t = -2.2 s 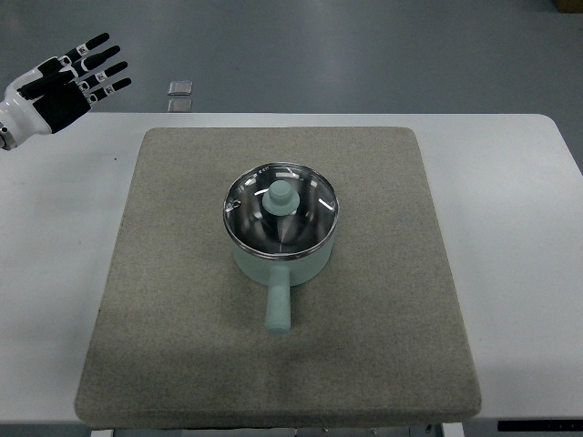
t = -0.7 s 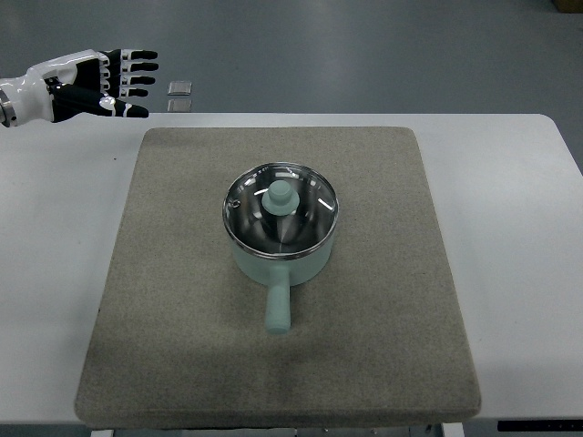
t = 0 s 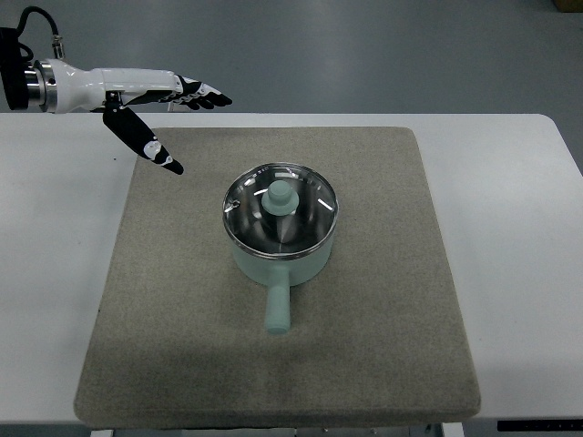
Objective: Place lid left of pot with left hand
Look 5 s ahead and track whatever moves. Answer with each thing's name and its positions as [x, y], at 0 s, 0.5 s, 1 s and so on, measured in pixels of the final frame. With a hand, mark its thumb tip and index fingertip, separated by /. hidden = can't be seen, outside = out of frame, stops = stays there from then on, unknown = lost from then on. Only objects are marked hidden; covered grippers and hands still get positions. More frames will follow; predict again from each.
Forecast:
glass lid with mint knob: [281, 209] [281, 209] [281, 209] [281, 209] [281, 209] [281, 209] [281, 209] [280, 209] [276, 208] [273, 202] [256, 192]
black and white robot hand: [181, 172]/[230, 102] [225, 184]/[297, 122] [238, 195]/[315, 149] [247, 208]/[329, 177] [254, 209]/[327, 184] [257, 204]/[316, 187] [258, 206]/[309, 192] [264, 204]/[297, 198] [265, 200]/[290, 198] [261, 192]/[286, 189] [244, 180]/[268, 175]

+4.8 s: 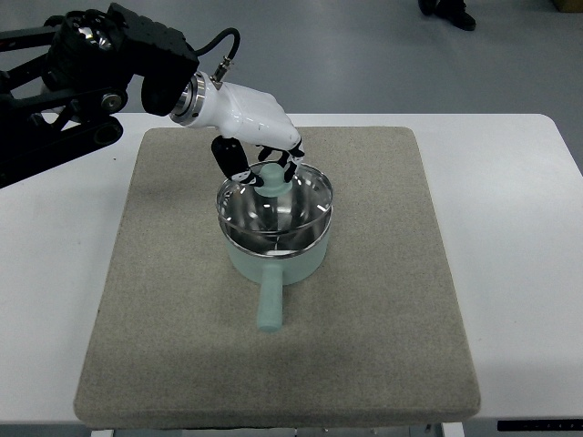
glass lid with mint knob: [274, 197] [228, 185] [182, 173] [146, 167] [157, 187] [166, 195] stops
black and white robot hand: [262, 184]/[287, 180] [215, 175]/[238, 168] [169, 165]/[190, 156] [133, 162]/[153, 151] [147, 184]/[165, 173] [157, 196]/[183, 165] [163, 176]/[187, 108] [146, 125]/[146, 64] [105, 94]/[109, 54] [91, 83]/[97, 53] [101, 88]/[106, 59]

